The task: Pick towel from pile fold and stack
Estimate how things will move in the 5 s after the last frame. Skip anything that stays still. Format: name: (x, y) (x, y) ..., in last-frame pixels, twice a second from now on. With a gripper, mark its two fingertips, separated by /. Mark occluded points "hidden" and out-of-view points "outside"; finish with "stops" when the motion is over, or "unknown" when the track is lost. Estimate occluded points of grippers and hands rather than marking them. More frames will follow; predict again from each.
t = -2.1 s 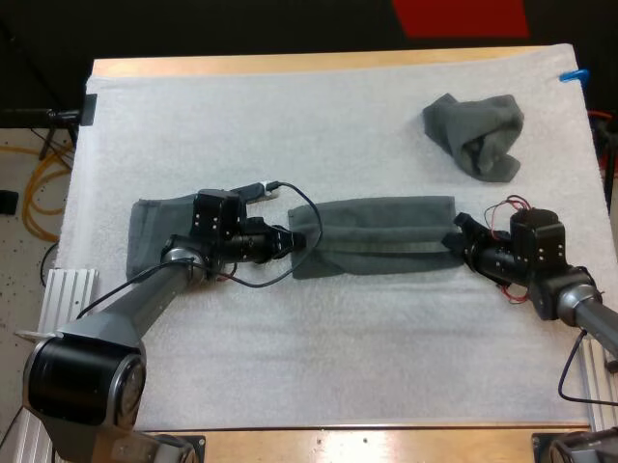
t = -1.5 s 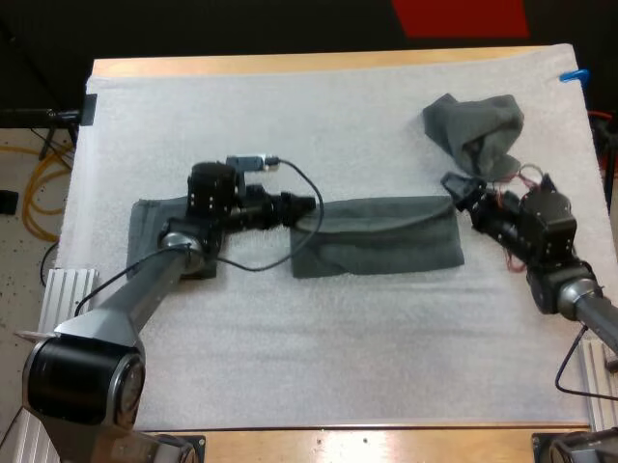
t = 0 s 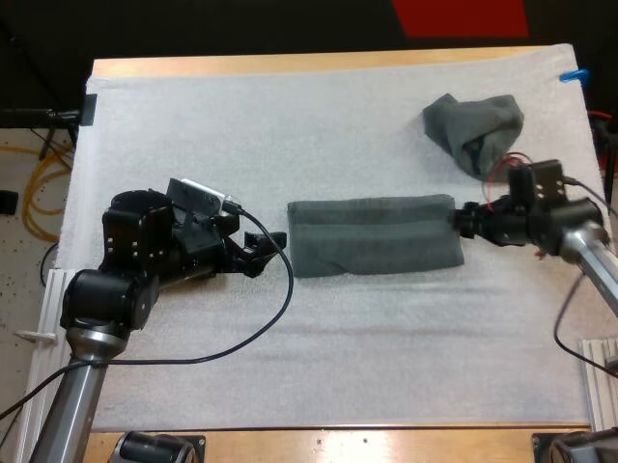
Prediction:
dark gray towel: (375, 236) (375, 236) (384, 237) (396, 236) (405, 235) (414, 234) (417, 233) (418, 233) (417, 234) (408, 234) (400, 234)
robot's left gripper: (245, 222)/(286, 230) (251, 225)/(290, 233) (251, 225)/(290, 233) (251, 225)/(290, 233) (251, 225)/(290, 233) (251, 225)/(290, 233) (258, 225)/(296, 231) (338, 226)/(375, 222) (375, 232)/(412, 217) (387, 245)/(423, 227) (411, 244)/(423, 238)
robot's right gripper: (461, 224)/(497, 218) (435, 224)/(466, 221) (445, 229)/(456, 229) (534, 203)/(535, 203) (430, 218)/(431, 218) (398, 222)/(406, 222) (380, 213)/(408, 205) (445, 212)/(487, 191) (487, 233)/(536, 210) (496, 238)/(548, 216) (496, 238)/(548, 216)

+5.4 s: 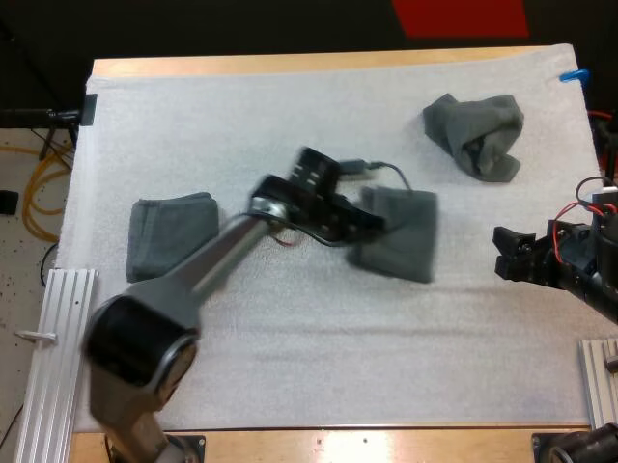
dark gray towel: (394, 234) (224, 212) (189, 221) (180, 223) stops
robot's left gripper: (380, 230)/(381, 229) (222, 198)/(223, 198) (160, 211)/(161, 211) (141, 215)/(154, 210) (79, 206)/(121, 195) (107, 183)/(157, 181) (124, 201)/(177, 205) (106, 227)/(162, 233) (85, 311)/(144, 319) (99, 400)/(153, 408) (103, 393)/(157, 400)
robot's right gripper: (496, 238)/(548, 216) (494, 228)/(546, 207) (493, 226)/(545, 206) (491, 227)/(543, 207) (491, 227)/(542, 208) (483, 232)/(532, 211) (490, 222)/(540, 202) (578, 235)/outside outside outside (601, 338)/outside

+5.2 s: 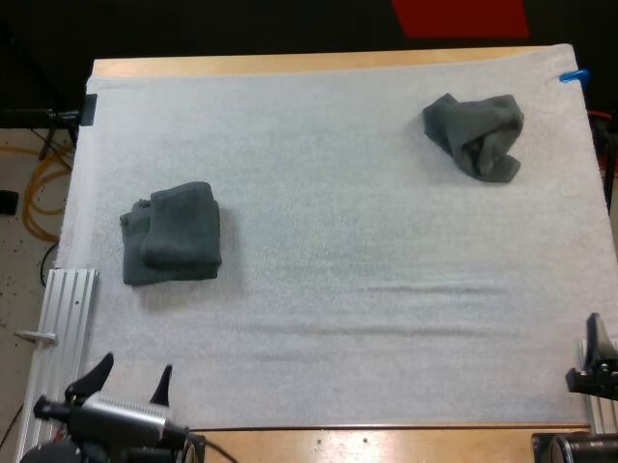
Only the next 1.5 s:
robot's left gripper: (110, 367)/(163, 374) (131, 338)/(180, 342) stops
robot's right gripper: (592, 323)/outside (569, 327)/outside stops

